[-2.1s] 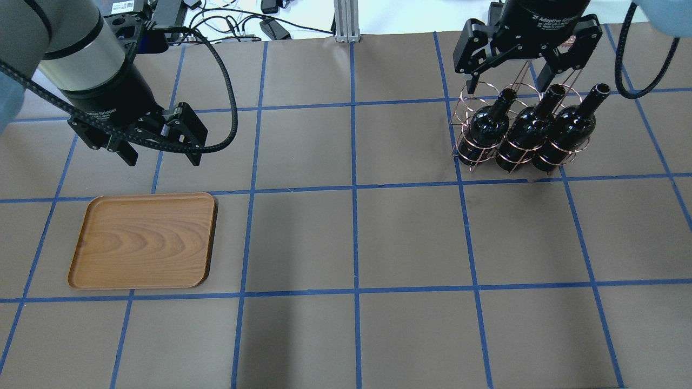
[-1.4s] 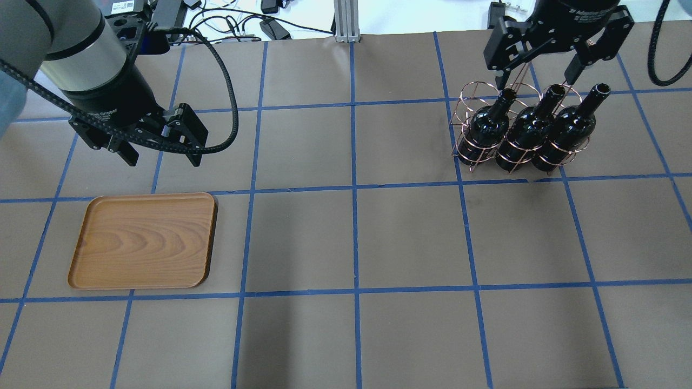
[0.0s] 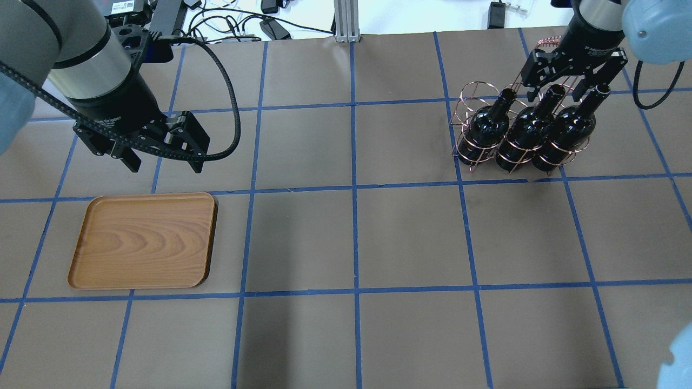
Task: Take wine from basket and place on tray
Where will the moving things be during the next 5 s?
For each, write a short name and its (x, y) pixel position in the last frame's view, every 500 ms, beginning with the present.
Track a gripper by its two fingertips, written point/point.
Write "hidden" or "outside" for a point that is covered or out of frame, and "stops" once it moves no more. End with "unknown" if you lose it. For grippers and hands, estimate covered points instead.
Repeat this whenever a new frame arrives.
dark wine bottle: (528, 131) (528, 131) (528, 131) (528, 131) (531, 126) (548, 114) (523, 126) (421, 169) (348, 193) (328, 204) (317, 216)
robot's left gripper: (140, 167)/(198, 168) (137, 170)/(195, 171) (136, 170)/(194, 172) (136, 170)/(194, 172) (136, 170)/(194, 172) (136, 169)/(194, 171) (135, 169)/(193, 170) (125, 162)/(184, 165) (117, 159)/(176, 162) (108, 154)/(167, 156) (108, 154)/(167, 155)
robot's right gripper: (533, 97)/(575, 96) (534, 103)/(566, 103) (537, 102)/(561, 102) (536, 106)/(560, 106) (541, 106)/(557, 105) (565, 72)/(585, 71) (562, 79)/(589, 80) (417, 138)/(441, 142) (324, 171)/(343, 175) (305, 191)/(322, 195) (303, 198)/(321, 203)

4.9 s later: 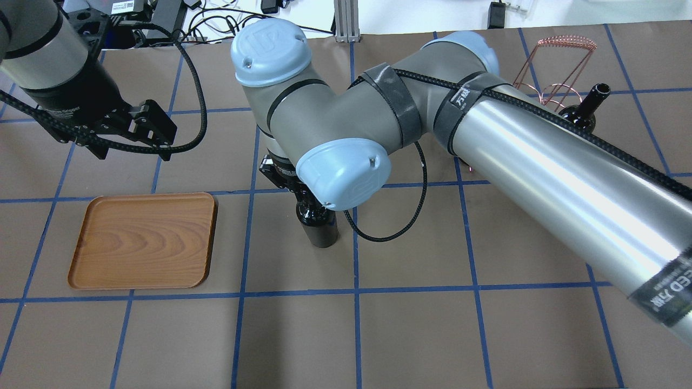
robot's left gripper: (108, 154)/(167, 155) (110, 157)/(169, 158) (130, 152)/(188, 155) (215, 157)/(271, 170) (256, 165)/(308, 178) (278, 168)/(324, 179) (284, 173)/(325, 184) (288, 180)/(323, 188) (292, 184)/(320, 192) (307, 190)/(307, 190) (300, 189)/(313, 192)
robot's right gripper: (305, 198)/(321, 202) (297, 150)/(344, 161) (427, 96)/(483, 91) (489, 105)/(548, 95) (499, 110)/(561, 100) (499, 110)/(560, 101) (503, 112)/(565, 102) stops

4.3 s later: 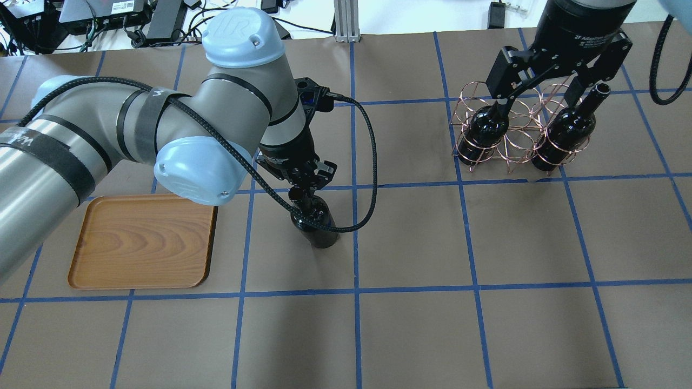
dark wine bottle: (314, 218) (315, 218) (316, 217) (317, 216) (318, 217) (320, 218) (321, 218) (294, 196) (169, 165) (119, 190) (113, 204)
robot's left gripper: (304, 189)/(310, 191) (306, 191)/(307, 191) (288, 183)/(324, 193) (286, 183)/(331, 195) (293, 190)/(331, 199) (298, 196)/(327, 203) (304, 199)/(320, 203) (256, 161)/(273, 165) (130, 132)/(147, 136) (73, 163)/(90, 166) (70, 183)/(86, 185)

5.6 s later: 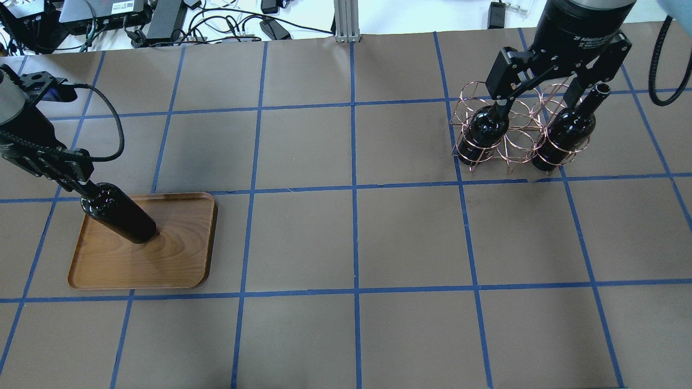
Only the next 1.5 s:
robot's left gripper: (74, 186)/(90, 188) (57, 180)/(94, 184) (58, 161)/(108, 164) (97, 143)/(153, 141)

